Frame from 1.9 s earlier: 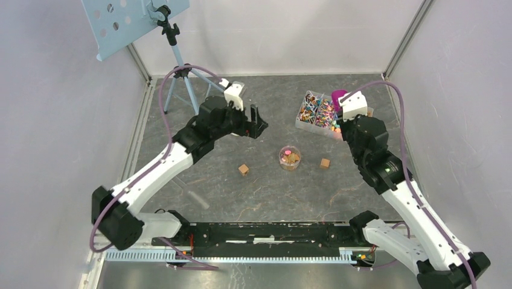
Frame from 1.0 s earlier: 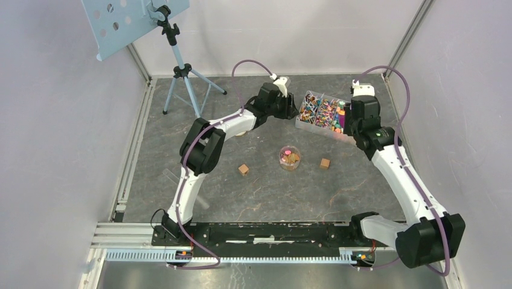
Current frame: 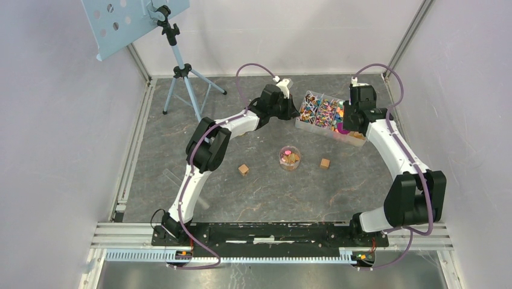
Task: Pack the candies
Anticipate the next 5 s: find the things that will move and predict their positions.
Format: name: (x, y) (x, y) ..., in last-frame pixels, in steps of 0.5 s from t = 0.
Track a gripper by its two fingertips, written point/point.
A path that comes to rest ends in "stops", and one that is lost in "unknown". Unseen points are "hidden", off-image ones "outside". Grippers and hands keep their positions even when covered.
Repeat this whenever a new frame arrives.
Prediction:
magenta plastic scoop: (345, 128) (344, 127) (344, 127) (344, 130) (344, 132) (345, 129) (344, 124) (343, 122) (335, 123) (322, 134) (315, 147)
robot's left gripper: (299, 115)/(300, 115) (299, 115)/(300, 115) (300, 114)/(300, 114) (300, 114)/(300, 114) (300, 114)/(300, 114) (299, 114)/(301, 114) (295, 110)/(304, 110) (284, 92)/(300, 93) (261, 104)/(279, 108) (238, 131)/(256, 139) (233, 134)/(251, 143)
robot's right gripper: (347, 126)/(353, 126) (345, 128)/(351, 128) (345, 127)/(350, 128) (342, 136)/(347, 136) (343, 136)/(348, 136) (343, 139)/(349, 138) (345, 135)/(351, 134) (346, 135)/(352, 134) (341, 137)/(347, 134) (328, 149)/(333, 145) (325, 161)/(328, 156)

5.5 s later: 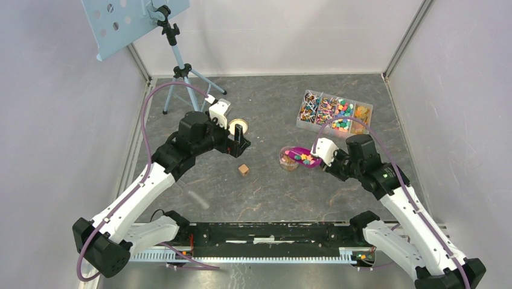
magenta plastic scoop: (309, 159) (311, 161) (311, 161) (309, 160) (308, 160) (306, 160) (304, 159) (302, 156) (297, 152) (283, 149) (276, 155)
robot's left gripper: (231, 133)/(250, 142) (230, 132)/(249, 141) (229, 133)/(248, 142) (228, 132)/(247, 142) (228, 133)/(247, 142) (226, 135)/(246, 145) (225, 135)/(245, 144) (224, 134)/(244, 143) (223, 133)/(243, 142) (238, 137)/(254, 150) (251, 149)/(251, 169)
robot's right gripper: (326, 168)/(329, 163) (328, 169)/(330, 163) (327, 168)/(329, 163) (327, 167)/(329, 161) (326, 166)/(329, 161) (324, 165)/(326, 160) (322, 163)/(325, 158) (319, 163)/(321, 157) (315, 156)/(318, 150) (299, 157)/(302, 151) (292, 163)/(294, 157)

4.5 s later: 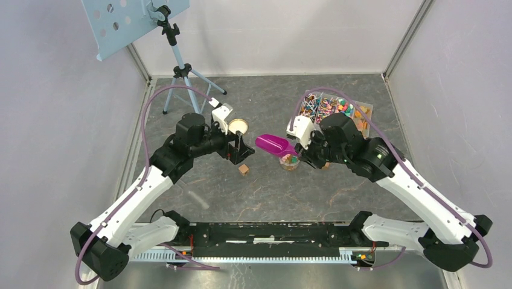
magenta plastic scoop: (283, 149) (276, 155) (277, 158) (280, 159) (281, 158) (282, 156) (279, 155) (277, 149) (313, 123) hidden (348, 124)
robot's left gripper: (238, 137)/(254, 150) (251, 149)/(252, 169) (260, 160)/(258, 167) (260, 167)/(260, 167) (262, 168)/(262, 168) (262, 165)/(262, 165) (260, 164)/(260, 164) (262, 148)/(259, 169) (259, 120)/(270, 137) (277, 109)/(288, 110) (294, 112)/(300, 112)
robot's right gripper: (299, 157)/(302, 151) (292, 163)/(294, 157) (290, 165)/(292, 159) (290, 166)/(291, 160) (289, 165)/(292, 156) (289, 164)/(295, 145) (290, 156)/(292, 148) (292, 149)/(294, 143) (318, 122)/(323, 119) (344, 118)/(350, 116) (349, 120)/(355, 119)

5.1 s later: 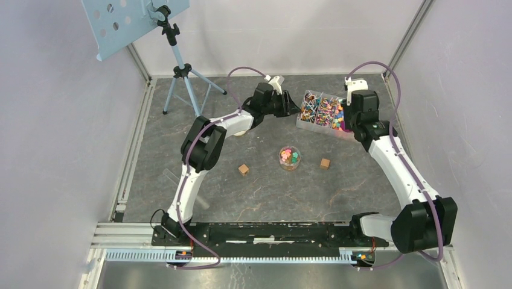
magenta plastic scoop: (348, 124) (347, 125) (346, 126) (346, 127) (346, 128) (347, 128) (347, 127) (348, 125) (346, 122) (340, 120) (330, 126)
robot's left gripper: (295, 112)/(301, 111) (300, 112)/(303, 111) (302, 113)/(303, 113) (303, 113)/(303, 113) (303, 113)/(303, 113) (303, 113)/(303, 113) (303, 113)/(304, 113) (303, 112)/(307, 112) (300, 108)/(312, 108) (288, 105)/(303, 109) (268, 110)/(285, 116)
robot's right gripper: (350, 119)/(356, 118) (350, 119)/(355, 118) (348, 118)/(353, 117) (347, 130)/(352, 129) (346, 134)/(351, 133) (346, 135)/(352, 135) (347, 136)/(352, 136) (347, 134)/(352, 134) (349, 133)/(355, 133) (344, 128)/(349, 127) (336, 136)/(341, 133)

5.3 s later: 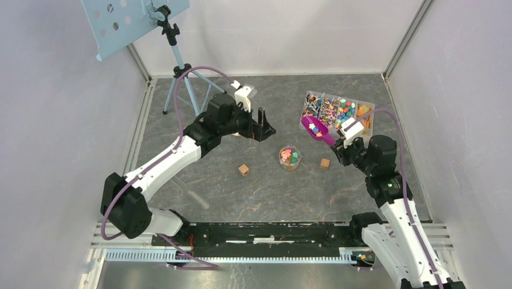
magenta plastic scoop: (322, 134) (315, 143) (310, 157) (308, 160) (307, 160) (308, 151) (308, 142) (309, 132) (322, 121) (345, 115) (350, 122)
robot's left gripper: (258, 124)/(275, 131) (249, 132)/(266, 140) (247, 133)/(264, 141) (245, 132)/(263, 141) (244, 133)/(262, 142) (243, 133)/(261, 142) (241, 136)/(259, 145) (246, 131)/(263, 139) (265, 124)/(280, 127) (285, 112)/(297, 113) (295, 112)/(305, 113)
robot's right gripper: (331, 145)/(335, 141) (327, 151)/(331, 146) (321, 162)/(325, 158) (318, 164)/(321, 159) (317, 163)/(321, 158) (319, 162)/(322, 158) (320, 157)/(323, 152) (320, 144)/(324, 139) (332, 124)/(337, 121) (353, 115)/(359, 114) (355, 121)/(360, 120)

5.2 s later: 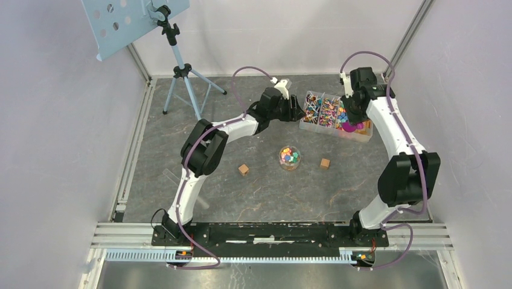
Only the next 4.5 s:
magenta plastic scoop: (351, 124) (351, 125) (351, 127) (350, 130) (350, 127) (350, 119) (344, 116) (332, 125) (320, 140) (304, 150)
robot's left gripper: (296, 114)/(306, 115) (298, 120)/(306, 120) (298, 120)/(307, 121) (298, 121)/(308, 121) (296, 117)/(311, 118) (290, 111)/(306, 113) (271, 109)/(289, 114) (256, 119)/(274, 127) (242, 130)/(261, 137) (238, 128)/(257, 134)
robot's right gripper: (353, 123)/(359, 122) (351, 123)/(356, 122) (351, 129)/(357, 128) (350, 133)/(355, 132) (353, 133)/(358, 132) (354, 130)/(360, 129) (351, 129)/(356, 127) (336, 142)/(341, 139) (334, 153)/(338, 149) (323, 159)/(326, 154)

